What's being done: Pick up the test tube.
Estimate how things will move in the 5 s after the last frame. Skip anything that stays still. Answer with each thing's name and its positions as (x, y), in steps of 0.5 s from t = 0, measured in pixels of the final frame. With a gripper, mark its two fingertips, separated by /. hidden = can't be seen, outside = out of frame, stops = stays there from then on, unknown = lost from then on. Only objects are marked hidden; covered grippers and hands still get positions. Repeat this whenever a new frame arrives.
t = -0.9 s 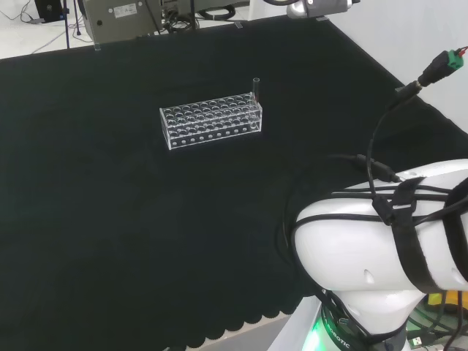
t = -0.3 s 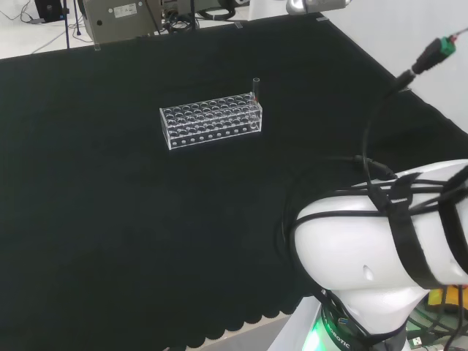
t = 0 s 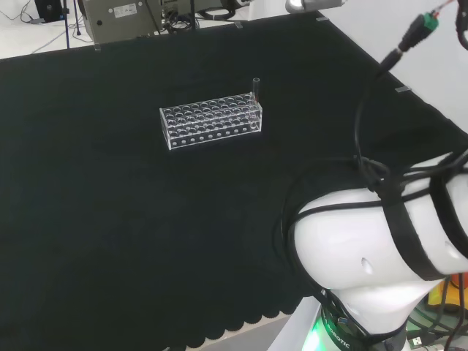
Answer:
robot gripper: outside outside outside outside (244, 49)/(240, 38) (245, 64)/(242, 53) (246, 80)/(243, 69) (246, 89)/(244, 79) (247, 96)/(246, 85) (247, 99)/(247, 88) (246, 100)/(248, 88)

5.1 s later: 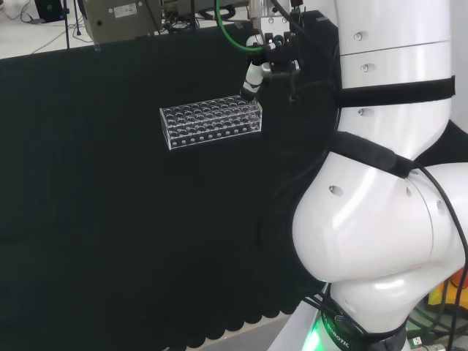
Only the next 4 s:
clear glass test tube: (255, 103) (254, 103) (253, 102) (253, 102) (254, 92) (253, 80) (251, 67) (246, 60) (241, 53)
robot gripper: (246, 100)/(248, 88) (249, 91)/(252, 86) (249, 89)/(253, 84) (250, 88)/(254, 83) (252, 76)/(256, 72) (253, 63)/(256, 59) (250, 49)/(254, 44) (246, 40)/(250, 36) (241, 32)/(246, 27)

